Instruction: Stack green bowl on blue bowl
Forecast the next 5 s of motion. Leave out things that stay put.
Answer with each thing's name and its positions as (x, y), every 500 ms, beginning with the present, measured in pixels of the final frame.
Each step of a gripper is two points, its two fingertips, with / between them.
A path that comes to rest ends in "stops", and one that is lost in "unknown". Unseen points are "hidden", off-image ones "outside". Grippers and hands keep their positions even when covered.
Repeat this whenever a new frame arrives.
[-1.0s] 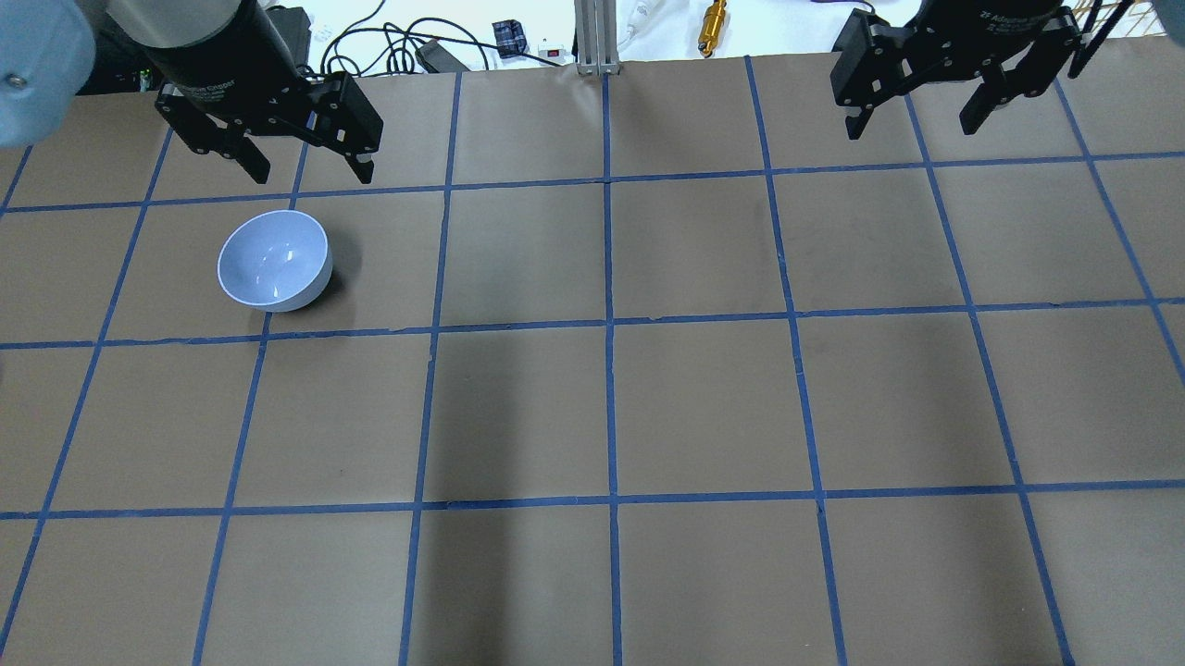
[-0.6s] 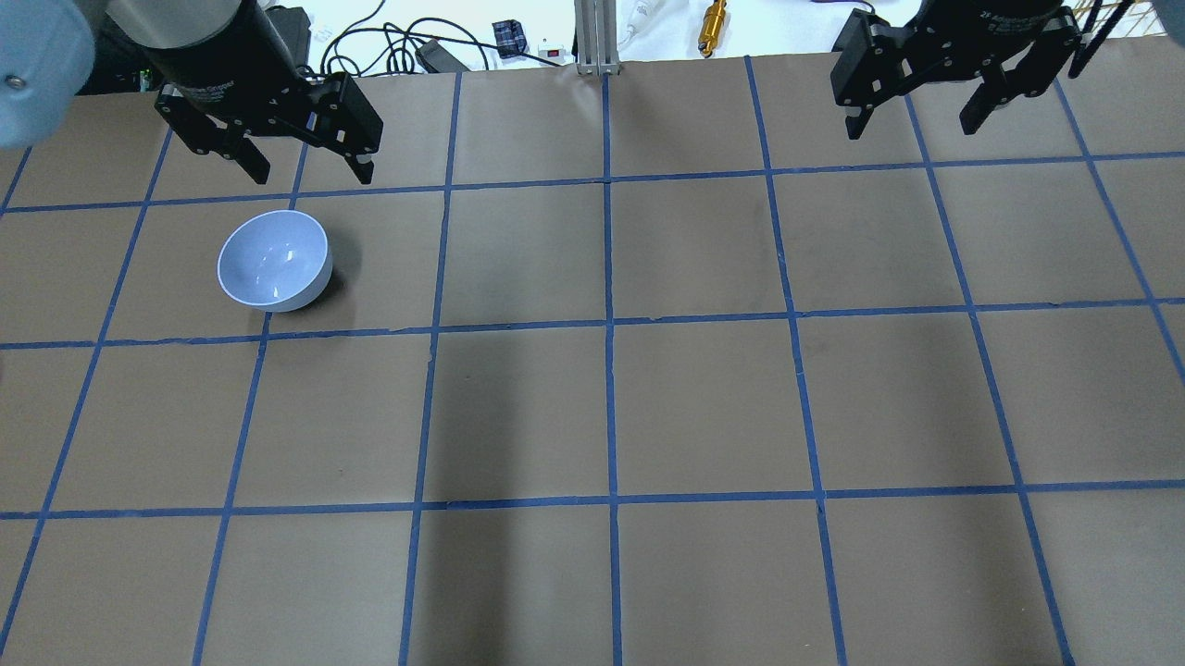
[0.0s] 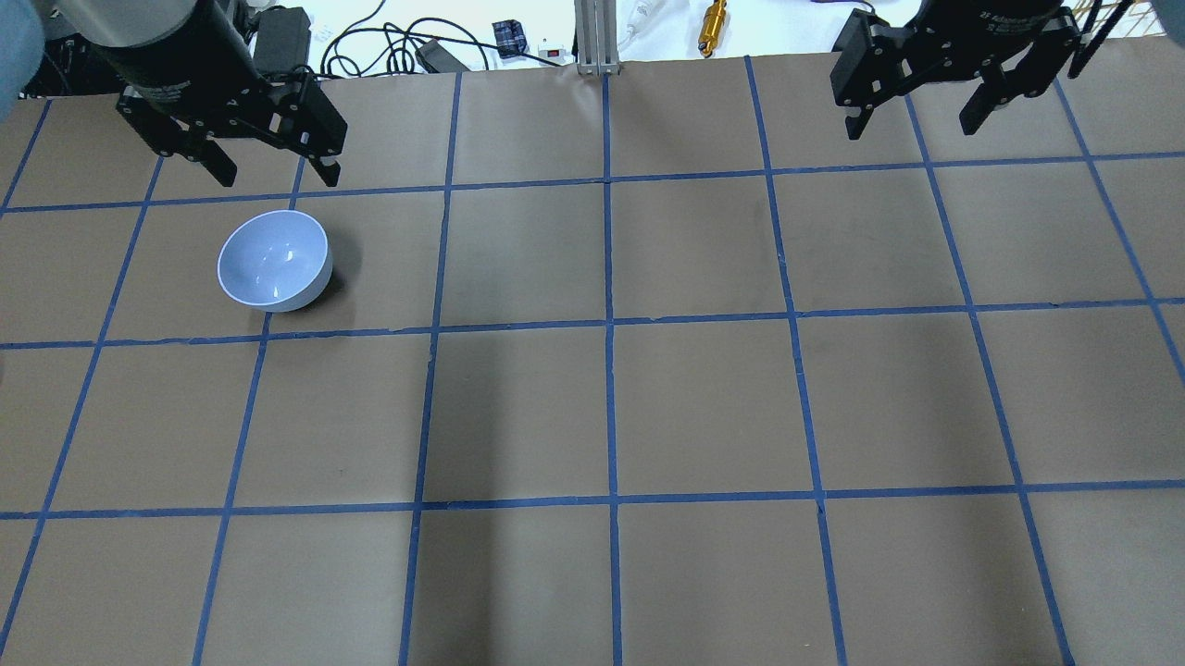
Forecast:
robot's left gripper: (236, 179)/(331, 179) (82, 216)/(167, 223) outside outside outside outside outside outside outside outside (84, 238)/(85, 241)

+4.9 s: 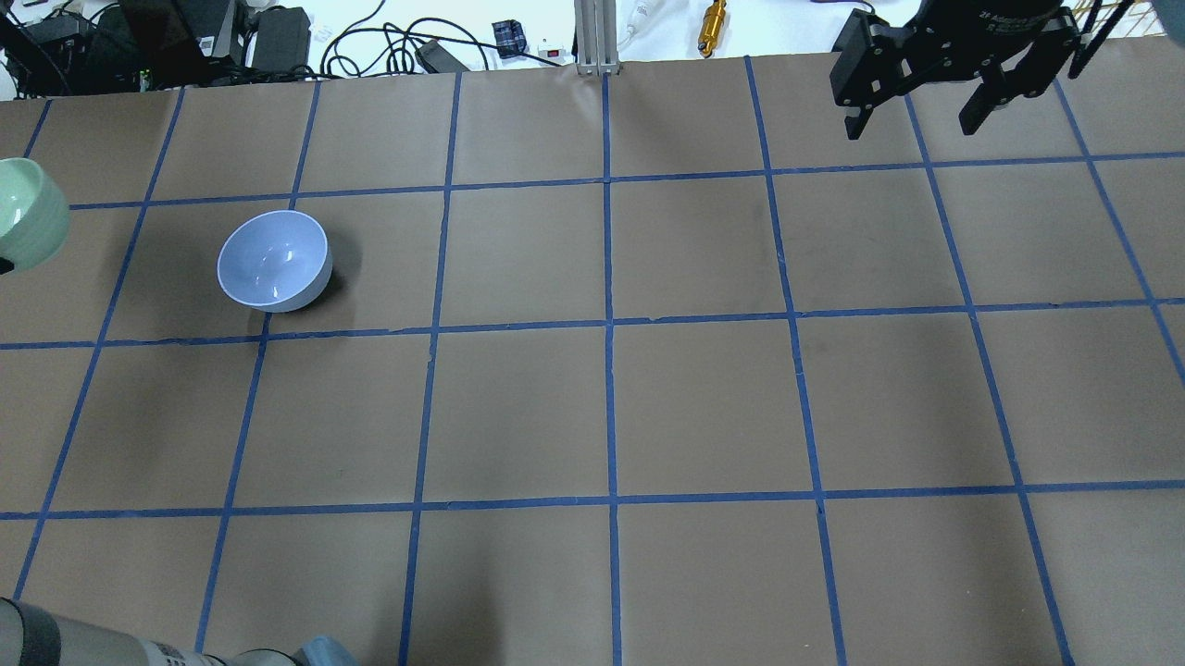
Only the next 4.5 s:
green bowl: (13, 215) (160, 203) (235, 217) (254, 243) (267, 257) stops
robot's left gripper: (58, 246)/(59, 249) (207, 222)/(209, 225) (263, 260)/(264, 262) (271, 278)/(272, 282) (252, 242)/(268, 279) (182, 197)/(212, 249) (157, 203)/(212, 245) (260, 209)/(342, 226) (287, 207)/(382, 209) (286, 200)/(382, 200)

